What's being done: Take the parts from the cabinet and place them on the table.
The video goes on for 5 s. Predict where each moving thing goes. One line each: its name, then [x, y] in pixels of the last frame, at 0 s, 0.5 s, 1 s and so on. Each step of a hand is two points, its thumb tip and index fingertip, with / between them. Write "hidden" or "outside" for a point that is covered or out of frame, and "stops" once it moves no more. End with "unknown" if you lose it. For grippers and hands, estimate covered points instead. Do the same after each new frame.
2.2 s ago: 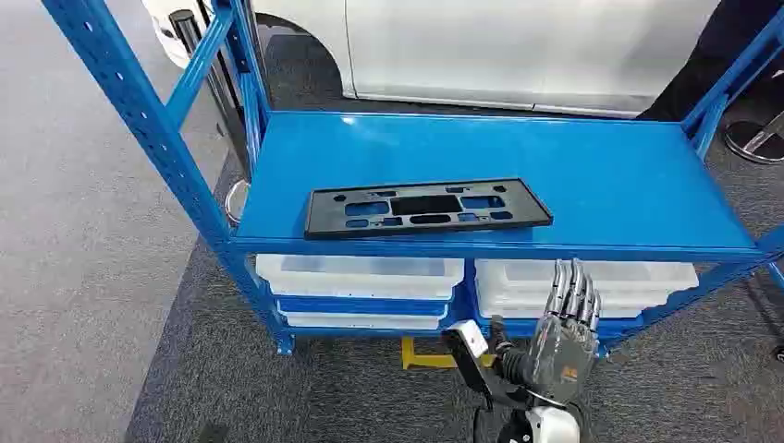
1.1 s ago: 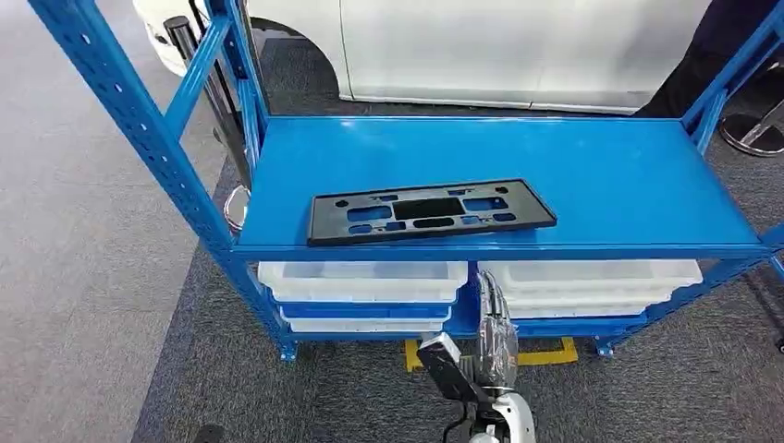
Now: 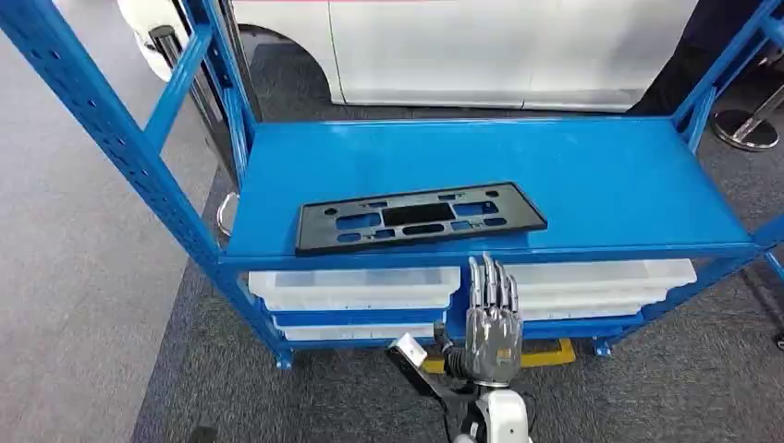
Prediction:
black license plate holder: [419, 218] [420, 232] [416, 246] [400, 257] [409, 261] [398, 262] [399, 263] [397, 262] [399, 264] [404, 264] [419, 259]
right five-fingered robot hand: [439, 323]/[473, 258] [434, 314]/[469, 247] [429, 306]/[463, 239] [416, 311]/[442, 243] [399, 321]/[414, 253] [392, 315]/[405, 243] [392, 304]/[401, 224] [393, 300]/[403, 218] [404, 297]/[412, 237] [418, 294]/[423, 257] [436, 294]/[434, 260]

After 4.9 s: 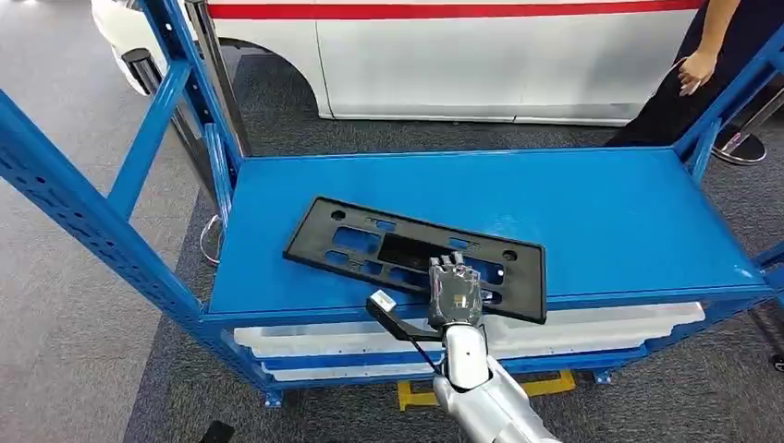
black license plate holder: [419, 258] [421, 261] [382, 217] [484, 174] [583, 197] [583, 229] [577, 251] [576, 268] [574, 285] [573, 292] [573, 294]
right five-fingered robot hand: [436, 294]/[434, 259] [437, 295]/[435, 261] [426, 279]/[423, 246] [457, 278]/[478, 255] [491, 290]/[521, 287] [489, 319]/[520, 317] [493, 333]/[521, 332] [502, 349]/[530, 345] [512, 365]/[538, 358] [517, 371]/[542, 364] [518, 372]/[544, 364]

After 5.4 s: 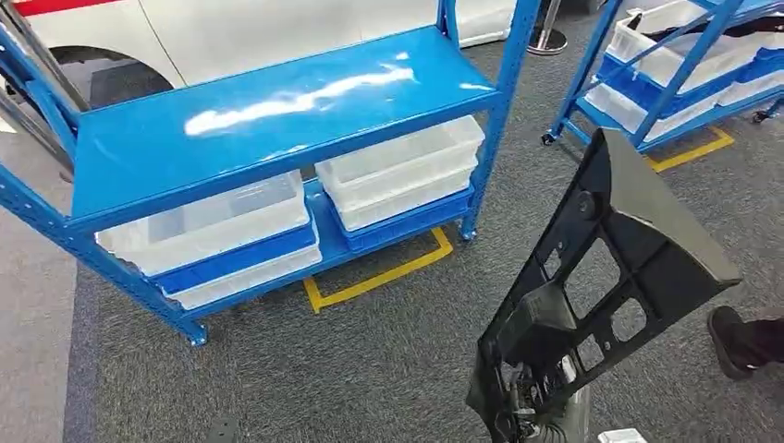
black license plate holder: [573, 295] [544, 284] [544, 284] [595, 306] [645, 328] [657, 333] [639, 328] [628, 324] [628, 326] [625, 315] [624, 300]
right five-fingered robot hand: [519, 373]/[545, 365] [500, 359]/[527, 355] [500, 356]/[527, 352] [540, 370]/[570, 367] [581, 384]/[614, 381] [593, 392]/[626, 388] [578, 388]/[612, 385] [568, 384]/[603, 382] [568, 382]/[603, 381] [566, 376]/[601, 373] [567, 370]/[602, 366]

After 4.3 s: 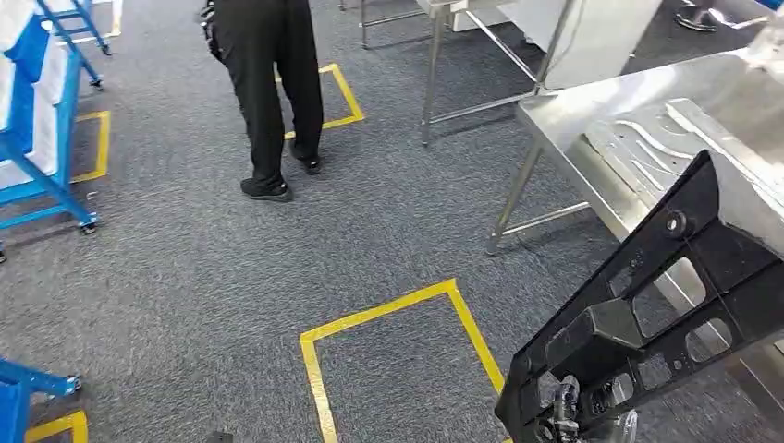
black license plate holder: [628, 321] [619, 306] [632, 291] [632, 290] [625, 289] [618, 288] [608, 290] [596, 295] [589, 286] [577, 244] [552, 178]
right five-fingered robot hand: [568, 378]/[603, 377] [564, 373]/[598, 368] [573, 366]/[608, 362] [572, 365]/[608, 361] [579, 370]/[615, 362] [585, 375]/[623, 362] [587, 366]/[619, 348] [586, 349]/[609, 323] [579, 333]/[600, 303] [571, 288]/[590, 255] [556, 217]/[569, 180]

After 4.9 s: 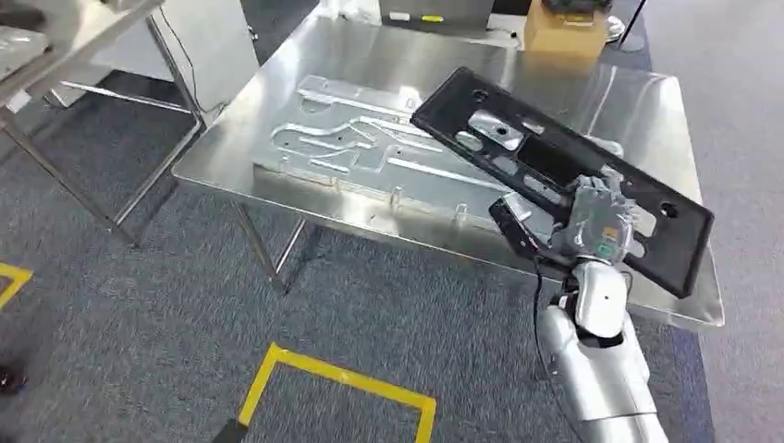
black license plate holder: [562, 176] [511, 186] [459, 196] [434, 209] [433, 221] [439, 224] [435, 228] [429, 224] [427, 204] [424, 175] [419, 148]
right five-fingered robot hand: [566, 217]/[579, 179] [516, 220]/[526, 184] [466, 223]/[472, 190] [442, 232]/[447, 201] [434, 242]/[442, 207] [427, 248]/[440, 198] [423, 251]/[439, 193] [423, 253]/[439, 195] [424, 259]/[441, 199] [420, 274]/[441, 212] [437, 320]/[465, 251]

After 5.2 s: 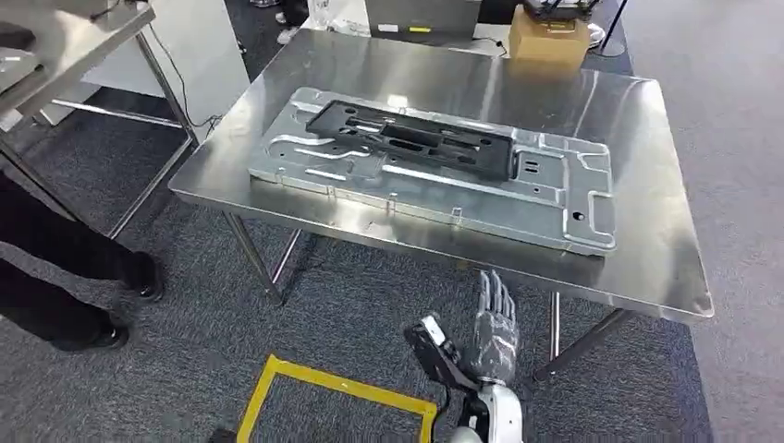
black license plate holder: [413, 138] [436, 126] [459, 114] [483, 102] [527, 108] [589, 124] [665, 152] [720, 168] [759, 178] hidden hidden
robot's right hand: [465, 294] [559, 396] outside outside outside outside stops

